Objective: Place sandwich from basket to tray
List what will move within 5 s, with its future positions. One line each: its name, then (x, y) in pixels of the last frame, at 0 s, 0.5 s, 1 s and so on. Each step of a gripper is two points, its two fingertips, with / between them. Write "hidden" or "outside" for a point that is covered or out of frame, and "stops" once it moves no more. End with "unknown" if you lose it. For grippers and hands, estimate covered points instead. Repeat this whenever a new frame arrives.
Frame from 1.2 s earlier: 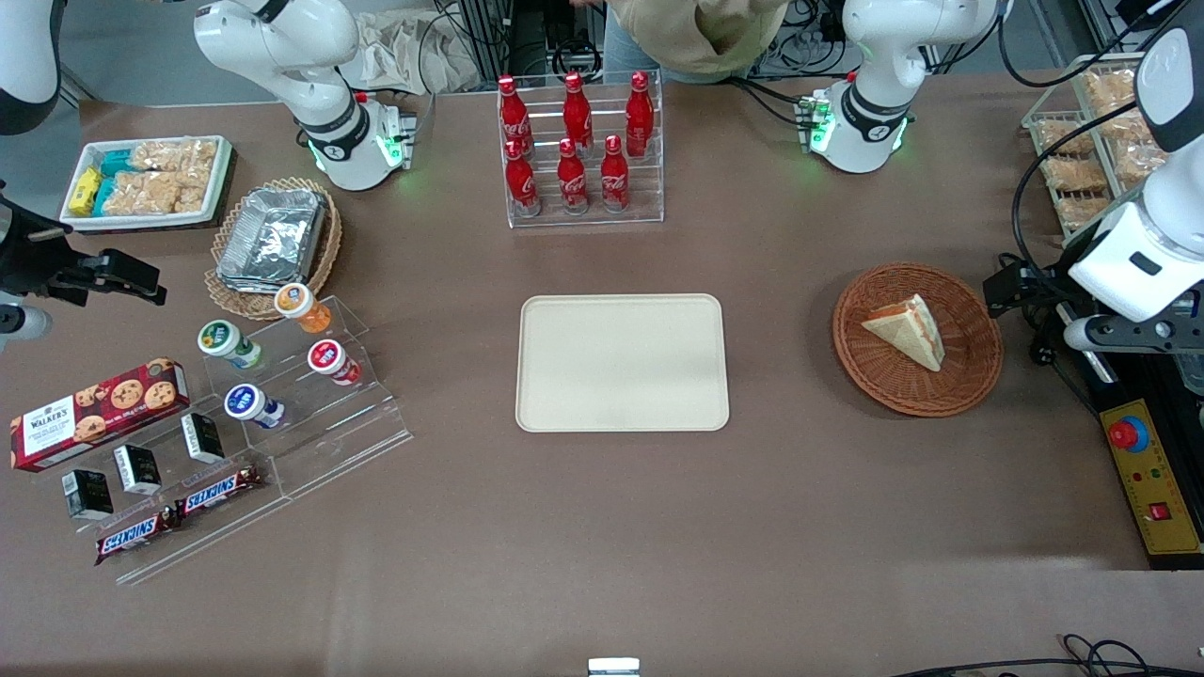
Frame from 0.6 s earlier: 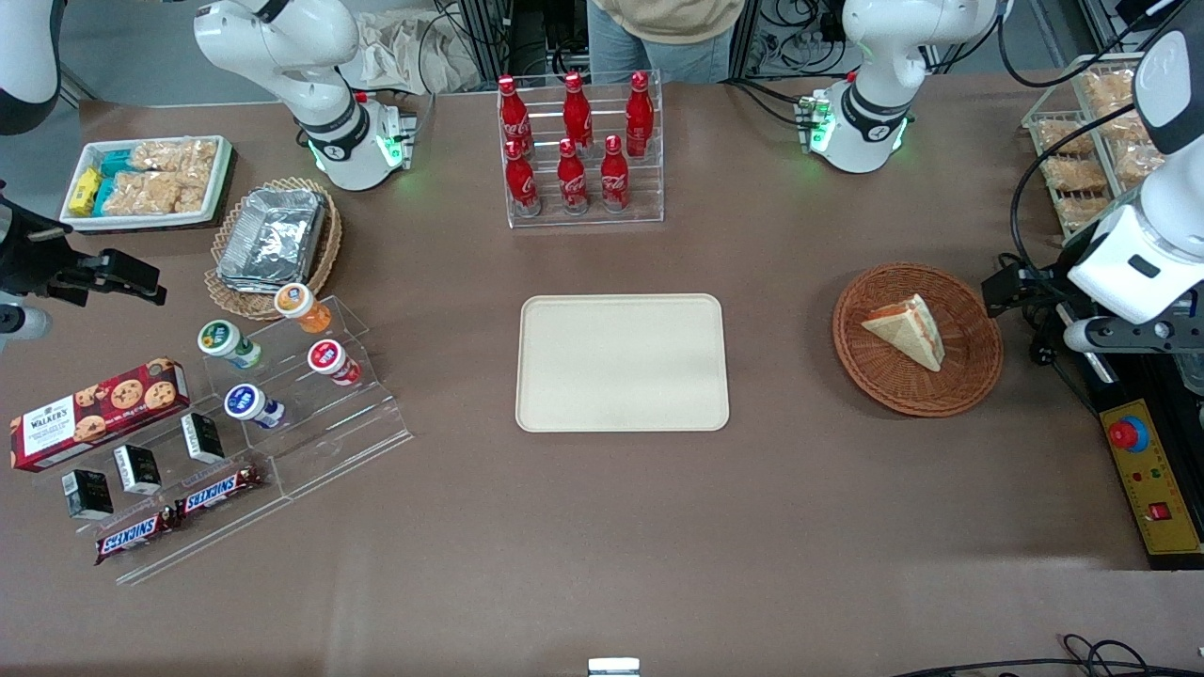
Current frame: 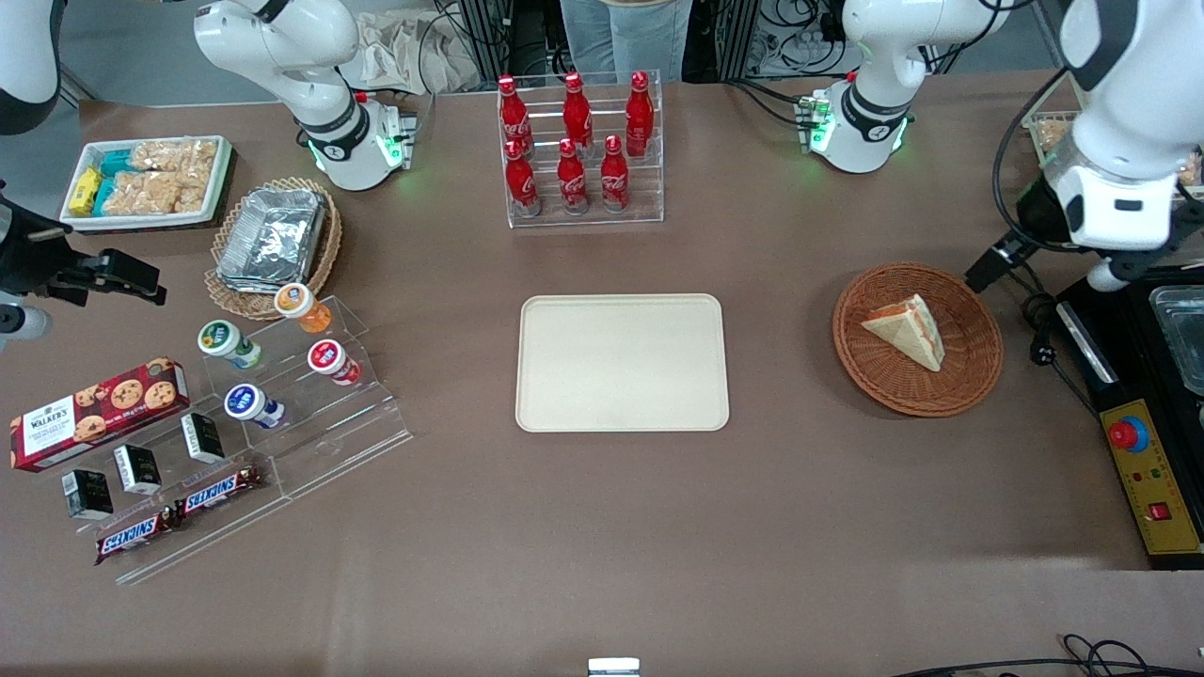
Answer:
triangular sandwich: (907, 331) (907, 331) (907, 331) (907, 331) (908, 331) (931, 331) (886, 331) (806, 331) (741, 334) (722, 345) (707, 355)
gripper: (975, 289)/(1023, 250) (957, 276)/(997, 235) (939, 312)/(971, 271) (908, 327)/(935, 290) (895, 336)/(919, 304) (911, 341)/(922, 326) (944, 303)/(957, 294) (848, 301)/(864, 298) (722, 296)/(738, 297) (699, 315)/(713, 316) (700, 332)/(714, 333)

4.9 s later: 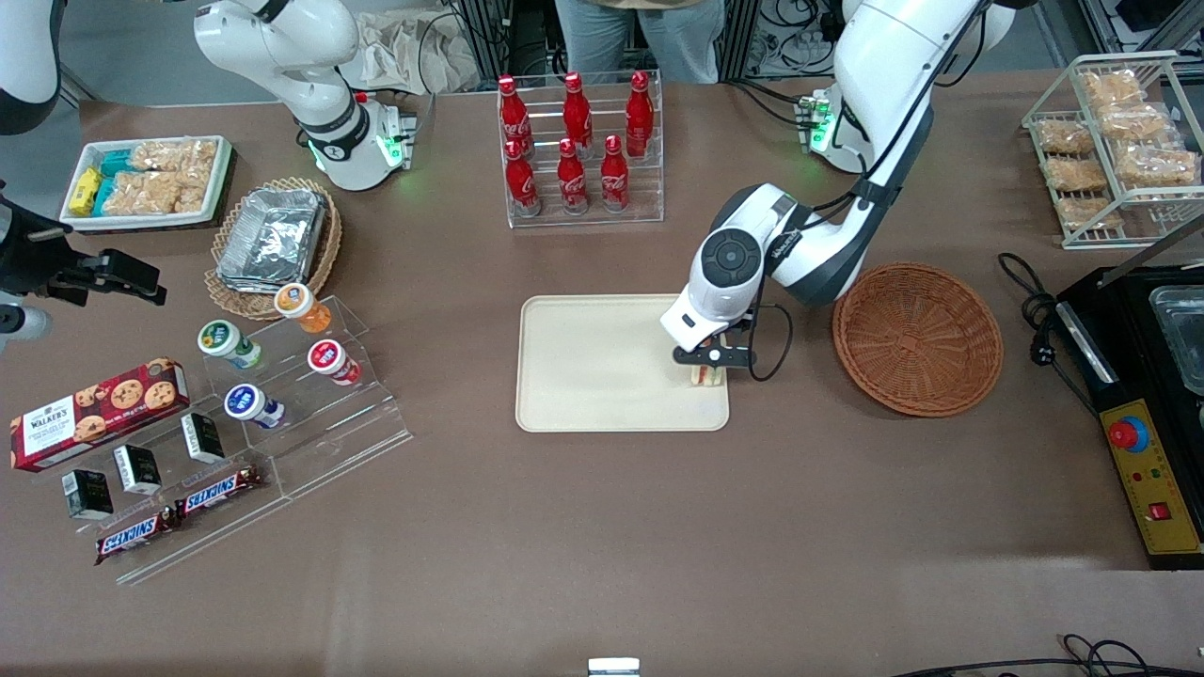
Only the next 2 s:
gripper: (702, 329)/(715, 330) (696, 338)/(714, 338) (681, 340)/(730, 340) (711, 354)/(770, 353) (847, 347)/(917, 350)

